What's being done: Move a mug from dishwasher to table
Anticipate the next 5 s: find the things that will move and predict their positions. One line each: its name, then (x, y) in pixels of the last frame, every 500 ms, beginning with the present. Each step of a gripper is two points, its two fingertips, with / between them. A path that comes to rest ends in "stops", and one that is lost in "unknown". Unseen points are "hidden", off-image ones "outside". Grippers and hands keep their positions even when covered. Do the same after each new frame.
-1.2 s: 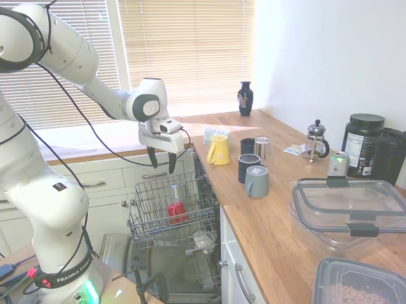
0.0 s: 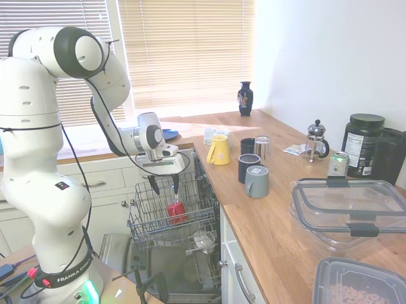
red mug: (177, 213) (177, 213) (177, 213) (177, 213) (177, 213) (177, 213) (176, 213) (175, 213) (176, 210) (175, 201) (173, 181)
gripper: (177, 192)/(160, 193) (186, 197)/(169, 201) (187, 204)/(170, 208) (190, 209)/(174, 213) (185, 213)/(169, 217) (188, 217)/(172, 221) (187, 218)/(170, 222) (183, 220)/(174, 222) (180, 220)/(176, 221) (177, 211)/(175, 212) (170, 191)/(168, 192)

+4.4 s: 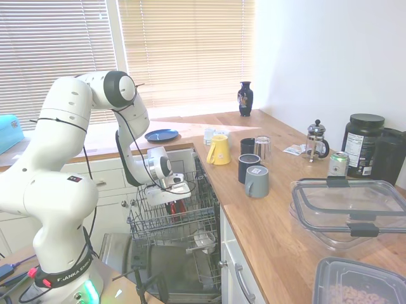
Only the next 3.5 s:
red mug: (176, 205) (173, 185) (178, 170) (194, 164) (206, 165) (217, 169) (223, 167) (225, 167)
gripper: (178, 217)/(176, 217) (169, 195)/(167, 196) (176, 175)/(174, 175) (189, 171)/(188, 170) (204, 175)/(202, 175) (212, 179)/(211, 178) (218, 177)/(216, 176) (219, 176)/(217, 175)

